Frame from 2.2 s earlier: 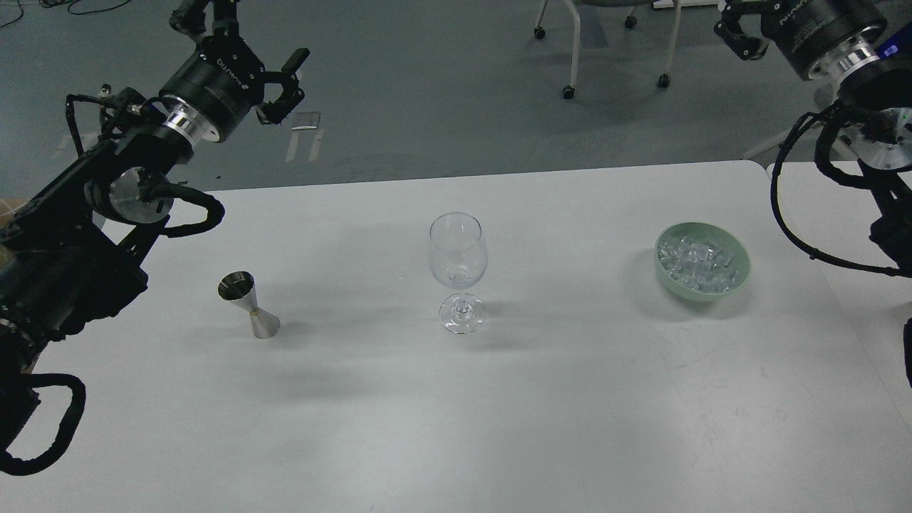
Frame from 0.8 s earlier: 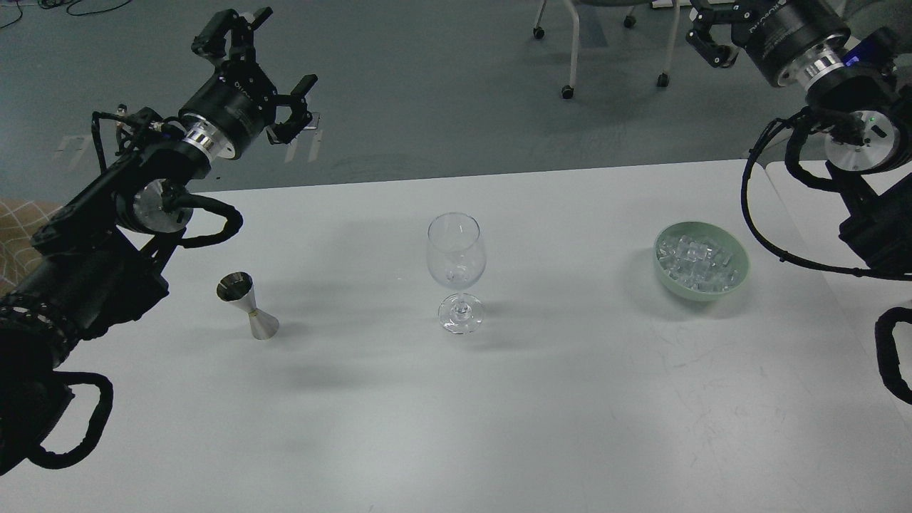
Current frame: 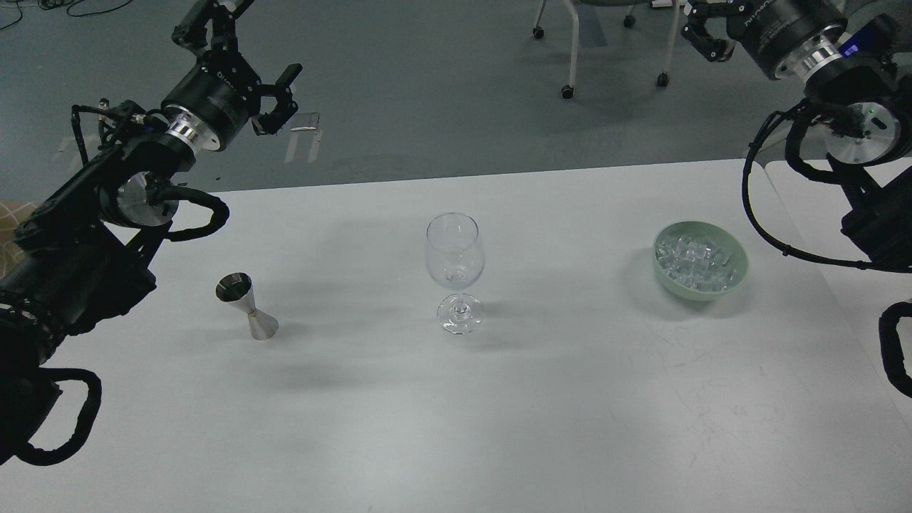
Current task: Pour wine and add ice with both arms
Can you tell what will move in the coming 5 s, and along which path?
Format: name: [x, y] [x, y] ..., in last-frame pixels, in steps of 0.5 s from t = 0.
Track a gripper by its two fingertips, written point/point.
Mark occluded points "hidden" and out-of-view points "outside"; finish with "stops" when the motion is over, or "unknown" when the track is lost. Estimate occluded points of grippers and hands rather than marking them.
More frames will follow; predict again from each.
robot's left gripper: [248, 1]/[294, 62] outside/[294, 62] outside/[268, 62] outside/[148, 77] [58, 156]/[137, 211] [23, 267]/[100, 310] [29, 302]/[104, 340] [51, 320]/[124, 353] [93, 340]/[164, 366] [156, 311]/[220, 335] [185, 298]/[244, 325]
robot's right gripper: outside outside outside outside outside outside outside outside outside outside/[702, 6] outside/[702, 10]

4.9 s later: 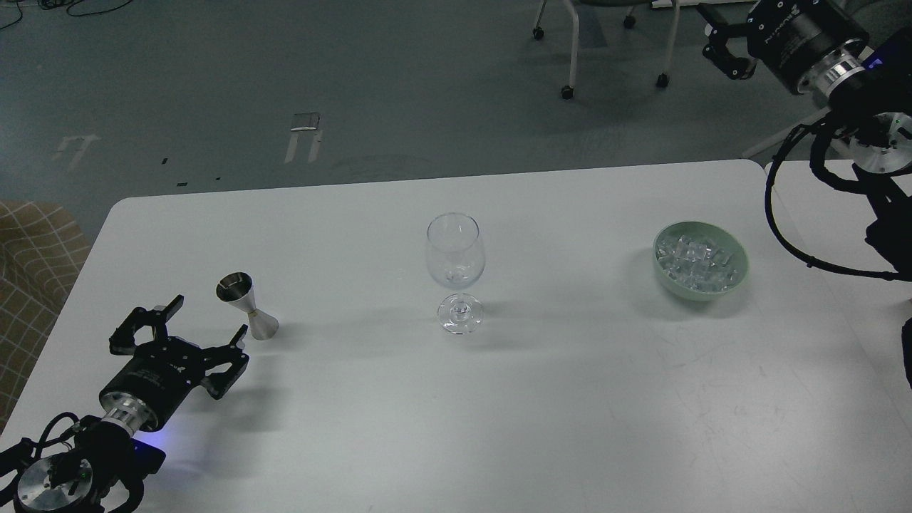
steel jigger: [248, 305] [248, 305] [248, 305] [248, 305] [248, 305] [251, 303] [257, 303] [261, 301] [263, 296] [258, 287] [257, 248]
robot's left gripper: [181, 300]/[240, 327] [206, 294]/[264, 320] [217, 292]/[274, 314] [230, 288]/[271, 304] [244, 284]/[284, 301] [252, 279]/[285, 293] [252, 284]/[285, 298] [262, 288]/[280, 295] [269, 290]/[275, 293] [264, 284]/[264, 284] [265, 240]/[265, 240]
robot's right gripper: outside/[703, 7] outside/[698, 13] outside/[700, 12] outside/[696, 16] outside/[695, 19] outside/[695, 19] outside/[695, 18] outside/[695, 21] stops

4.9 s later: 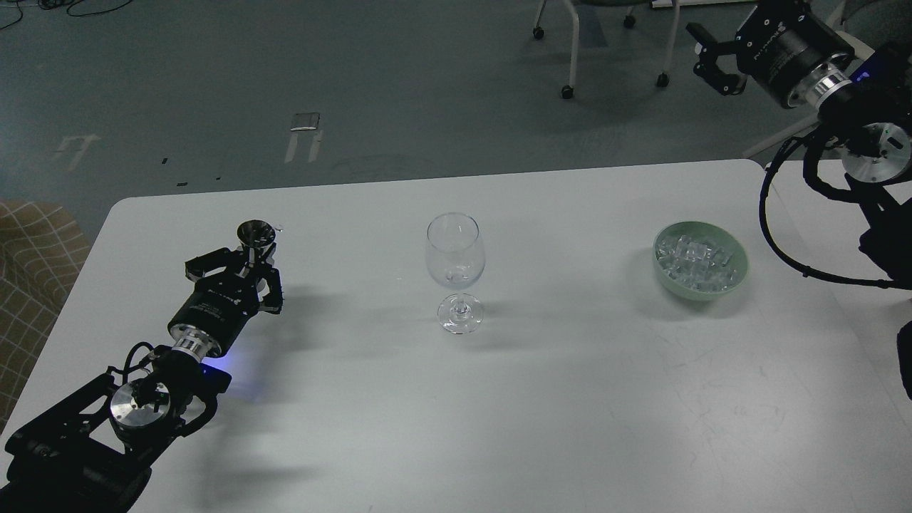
steel jigger: [256, 251] [271, 226] [298, 207] [325, 195] [352, 198] [374, 198] [389, 198] [391, 200] [392, 196] [393, 190] [395, 188]
robot's left gripper: [264, 242]/[264, 242] [283, 213]/[283, 213] [317, 197]/[317, 197] [346, 181]/[346, 181] [375, 187]/[375, 187] [393, 188]/[393, 188] [413, 186]/[413, 186] [412, 187]/[412, 187] [414, 184]/[414, 184] stops

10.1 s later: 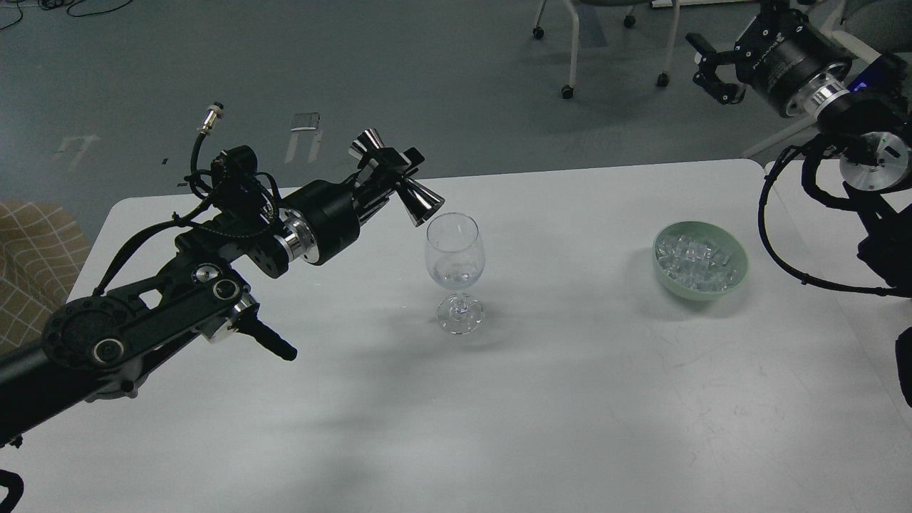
steel jigger: [398, 177] [371, 161] [266, 182] [255, 245] [265, 258] [264, 269] [264, 283] [265, 290] stops
robot's left gripper: [415, 158]/[415, 158] [399, 112]/[399, 112] [263, 184]/[263, 184] [270, 240]/[270, 240] [270, 251]/[280, 253] [263, 258]/[283, 262] [258, 258]/[284, 264] [248, 261]/[286, 269] [235, 266]/[294, 281] [219, 277]/[278, 293] [198, 308]/[259, 327]

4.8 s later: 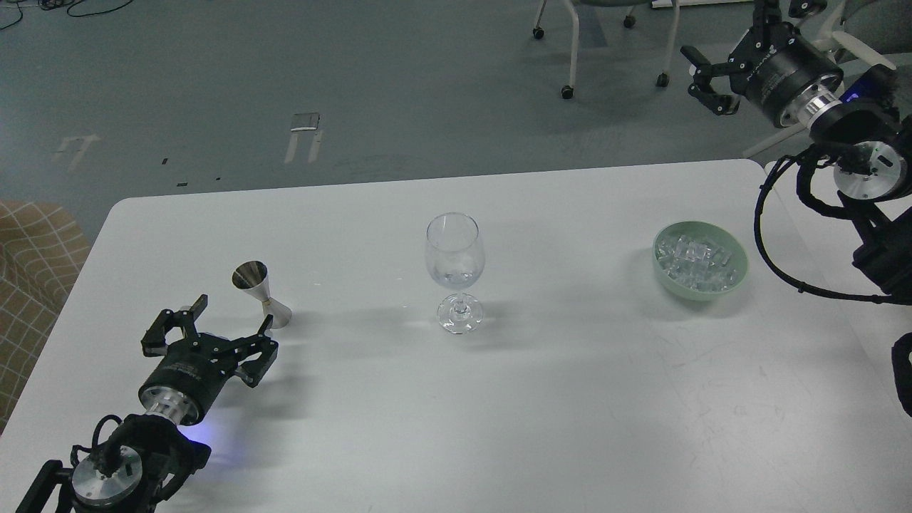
robot's left gripper: [206, 298]/[266, 315] [106, 283]/[176, 311] [59, 132]/[129, 182] [173, 63]/[222, 118] [201, 40]/[250, 95] [228, 48]/[273, 103] [243, 53]/[288, 107] stops
robot's right gripper: outside/[687, 49] outside/[689, 52] outside/[687, 52] outside/[678, 65] [725, 17]/[711, 83] [767, 96]/[806, 120] [736, 186]/[791, 178] [686, 239]/[732, 228] [688, 247]/[726, 238] [684, 246]/[721, 236] [682, 256]/[715, 246]

